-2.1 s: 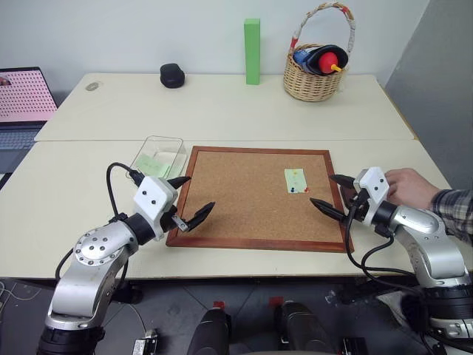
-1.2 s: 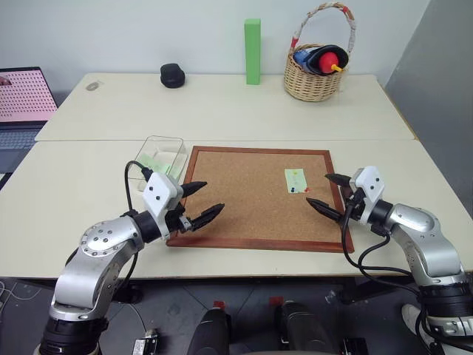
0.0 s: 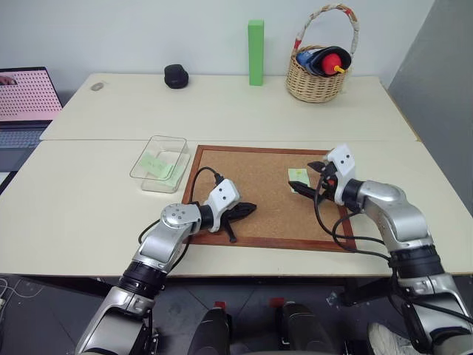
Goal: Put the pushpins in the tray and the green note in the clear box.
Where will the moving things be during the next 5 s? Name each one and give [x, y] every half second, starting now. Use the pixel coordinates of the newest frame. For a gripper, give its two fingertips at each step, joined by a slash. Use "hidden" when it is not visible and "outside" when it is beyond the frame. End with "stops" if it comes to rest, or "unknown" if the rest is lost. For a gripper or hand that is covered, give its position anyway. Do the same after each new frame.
yellow pushpin: [299, 172] [298, 172] hidden hidden hidden hidden [360, 194] hidden hidden hidden hidden
right gripper: [307, 164]/[288, 182] [301, 166]/[287, 176] [296, 170]/[293, 173] [293, 163]/[292, 166] [321, 162]/[320, 164] [357, 191]/[356, 193] [359, 186]/[350, 199] [340, 182]/[326, 196] [319, 178]/[304, 192] [312, 185]/[306, 191] [307, 189]/[307, 192]

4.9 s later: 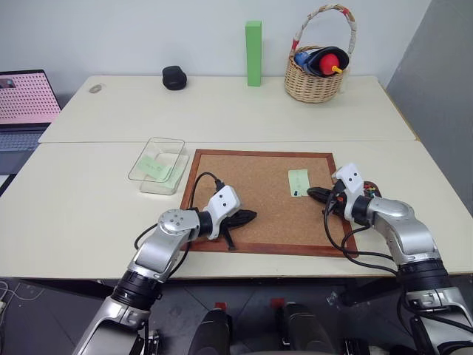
green note: [299, 183] [298, 183] [297, 183] [297, 183] [297, 183] [297, 183] [297, 183] [296, 178] [294, 170] [288, 175] [282, 180]
left gripper: [257, 213]/[257, 215] [256, 213]/[256, 215] [256, 213]/[256, 215] [256, 213]/[256, 215] [256, 213]/[256, 215] [257, 213]/[257, 215] [257, 213]/[257, 215] [257, 204]/[258, 209] [256, 190]/[259, 197] [256, 176]/[262, 196] [262, 163]/[268, 192]
right gripper: [307, 189]/[307, 192] [323, 191]/[322, 193] [343, 192]/[342, 194] [356, 189]/[351, 194] [356, 175]/[340, 186] [311, 181]/[298, 195] [298, 187]/[292, 193] [293, 183]/[291, 186] [292, 174]/[291, 177] [288, 177]/[288, 180] [283, 183]/[282, 185]

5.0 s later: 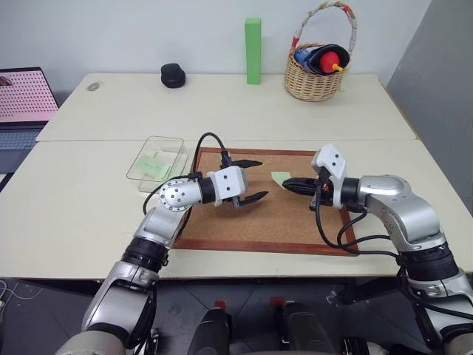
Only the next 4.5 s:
green note: [282, 180] [277, 182] [276, 186] [280, 189] [284, 192] [278, 186] [278, 186] [263, 177] [194, 136] [160, 148]
left gripper: [262, 163]/[268, 192] [276, 171]/[279, 197] [279, 186]/[279, 190] [278, 189]/[278, 192] [276, 192]/[278, 196] [272, 188]/[274, 192] [273, 188]/[275, 191] [258, 179]/[261, 182] [191, 145]/[192, 147] [157, 157]/[160, 159]
right gripper: [283, 183]/[282, 185] [278, 183]/[278, 186] [276, 183]/[276, 186] [289, 174]/[289, 177] [304, 164]/[304, 166] [355, 189]/[354, 192] [360, 188]/[354, 195] [357, 177]/[339, 193] [308, 152]/[293, 180] [276, 162]/[267, 195]

